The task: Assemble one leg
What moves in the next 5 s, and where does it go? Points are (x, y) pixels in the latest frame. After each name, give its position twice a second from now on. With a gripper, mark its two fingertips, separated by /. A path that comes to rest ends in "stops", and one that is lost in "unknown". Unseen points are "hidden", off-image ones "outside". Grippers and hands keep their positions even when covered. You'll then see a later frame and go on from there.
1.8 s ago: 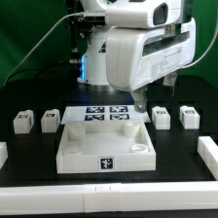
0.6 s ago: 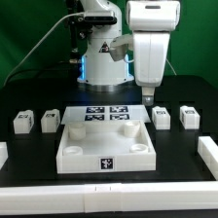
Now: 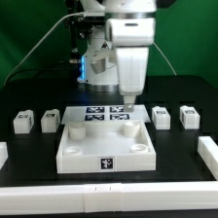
white square tabletop: (106, 146) (106, 146) (106, 146) (104, 147) (103, 148) (102, 149) (114, 153) (153, 162) (163, 165) stops
gripper: (129, 110)/(127, 99) (113, 132)/(112, 118) (106, 137)/(107, 124) (103, 135)/(104, 127) (104, 131)/(104, 130) (104, 131)/(104, 130) (111, 134)/(111, 133) (145, 143)/(145, 142) (154, 145)/(154, 144) (154, 148)/(152, 141) (156, 152)/(151, 138)

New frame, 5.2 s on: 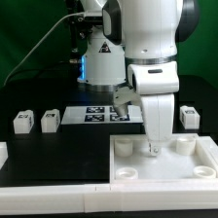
gripper: (155, 152)/(151, 138) (155, 152)/(150, 137) (171, 126)/(182, 114) (177, 122)/(204, 114) (177, 118)/(207, 111) (191, 109)/outside (190, 114)/outside (183, 116)/(213, 113) (183, 117)/(212, 114) (179, 119)/(207, 116) (183, 119)/(200, 117)

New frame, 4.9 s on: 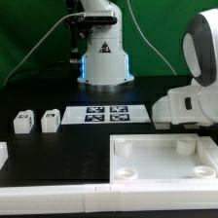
white table leg with tags: (189, 117) (190, 117) (190, 117) (196, 95) (186, 70) (183, 67) (196, 62) (203, 75) (208, 93) (212, 110) (210, 112)
gripper: (183, 119)/(201, 117) (186, 118)/(198, 117) (186, 118)/(198, 117) (190, 94)/(204, 92) (176, 61)/(193, 58) (176, 62)/(193, 59) (190, 49)/(210, 47) (189, 62)/(209, 60) (193, 92)/(213, 89) (201, 100)/outside (199, 101)/outside

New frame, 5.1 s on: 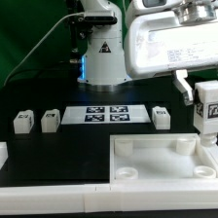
white table leg with tags: (209, 112) (207, 138) (208, 144) (206, 149) (207, 151) (209, 153) stops
gripper: (197, 105)/(216, 102) (196, 127)/(216, 124) (197, 132)/(216, 129) (195, 142)/(214, 139) (198, 142)/(216, 139) (186, 144)/outside (185, 144)/outside (185, 145)/outside (189, 114)/outside (193, 124)/outside (189, 139)/outside

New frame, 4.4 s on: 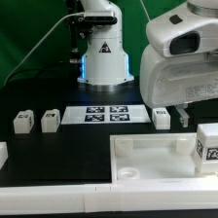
gripper: (193, 124)/outside (189, 137)/outside (190, 144)/outside (198, 143)/outside (199, 142)/outside (202, 140)/outside (213, 141)/outside (204, 137)/outside (192, 139)/outside (191, 145)/outside (201, 143)/outside

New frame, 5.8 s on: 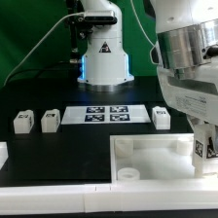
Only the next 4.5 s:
white square tabletop: (165, 165) (165, 165) (165, 165) (165, 165) (165, 165) (165, 165) (165, 165) (164, 164) (160, 165) (157, 165)
white table leg with tags: (207, 153) (207, 154) (207, 154) (212, 153) (212, 154) (211, 154) (208, 155) (208, 156) (204, 155) (201, 155)
gripper: (206, 143)/(216, 148) (196, 141)/outside (195, 144)/outside (200, 143)/outside (201, 143)/outside (208, 143)/outside (201, 141)/outside (200, 140)/outside (182, 149)/outside (183, 151)/outside

